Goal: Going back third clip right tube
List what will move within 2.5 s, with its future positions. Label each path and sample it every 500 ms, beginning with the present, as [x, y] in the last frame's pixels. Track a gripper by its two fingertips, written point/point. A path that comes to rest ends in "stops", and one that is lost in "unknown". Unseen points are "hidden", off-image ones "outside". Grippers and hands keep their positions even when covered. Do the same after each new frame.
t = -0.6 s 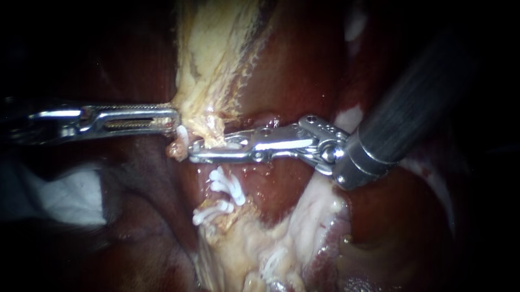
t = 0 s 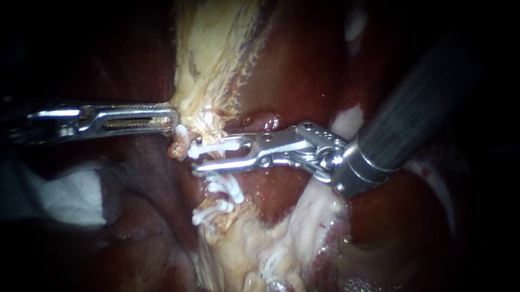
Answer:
yellowish gallbladder: [217, 58] [217, 58] [216, 58] [218, 58] [226, 58] [237, 58]
white surgical clip: [214, 148] [214, 147] [212, 144] [214, 144] [229, 145] [247, 145]
white surgical clip: [182, 135] [184, 135] [183, 135] [185, 136] [200, 137] [221, 135]
white surgical clip: [227, 181] [226, 179] [223, 177] [224, 177] [234, 179] [246, 179]
white surgical clip: [227, 191] [227, 189] [226, 189] [227, 189] [236, 190] [246, 191]
pair of white surgical clips: [212, 212] [213, 212] [212, 212] [213, 212] [220, 212] [227, 213]
left gripper: [178, 114]/[178, 122] [178, 115]/[178, 122] [177, 114]/[177, 122] [180, 115]/[180, 122] [196, 118]/[196, 125] [220, 117]/[220, 124]
right gripper: [193, 141]/[193, 170] [200, 138]/[200, 173] [253, 151]/[263, 193] [305, 145]/[312, 195] [315, 142]/[323, 195] [316, 144]/[324, 196]

